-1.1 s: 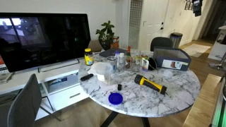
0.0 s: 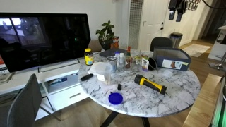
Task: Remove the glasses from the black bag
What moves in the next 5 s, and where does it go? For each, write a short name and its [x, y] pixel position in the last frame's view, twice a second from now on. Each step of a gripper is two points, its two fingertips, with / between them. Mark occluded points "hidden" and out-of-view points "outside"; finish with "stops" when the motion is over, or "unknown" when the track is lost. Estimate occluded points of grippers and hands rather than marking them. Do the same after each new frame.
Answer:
gripper: [178, 22]/[171, 21] [168, 38]/[159, 37] [167, 45]/[156, 45] [165, 45]/[154, 45] [158, 50]/[150, 50] [153, 56]/[151, 56] [152, 60]/[150, 60] [152, 63]/[150, 63] stops

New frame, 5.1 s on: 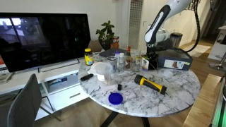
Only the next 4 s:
white-framed glasses: [152, 64] [152, 64] [151, 63] [154, 60] [160, 61] [163, 65] [164, 71] [161, 75] [156, 76]
gripper: [152, 64]/[149, 64] [149, 65]/[149, 65] [150, 62]/[150, 62] [153, 59]/[152, 59] [161, 61]/[161, 61] [164, 65]/[164, 65] [166, 72]/[166, 72] [162, 76]/[162, 76] [161, 76]/[157, 76]

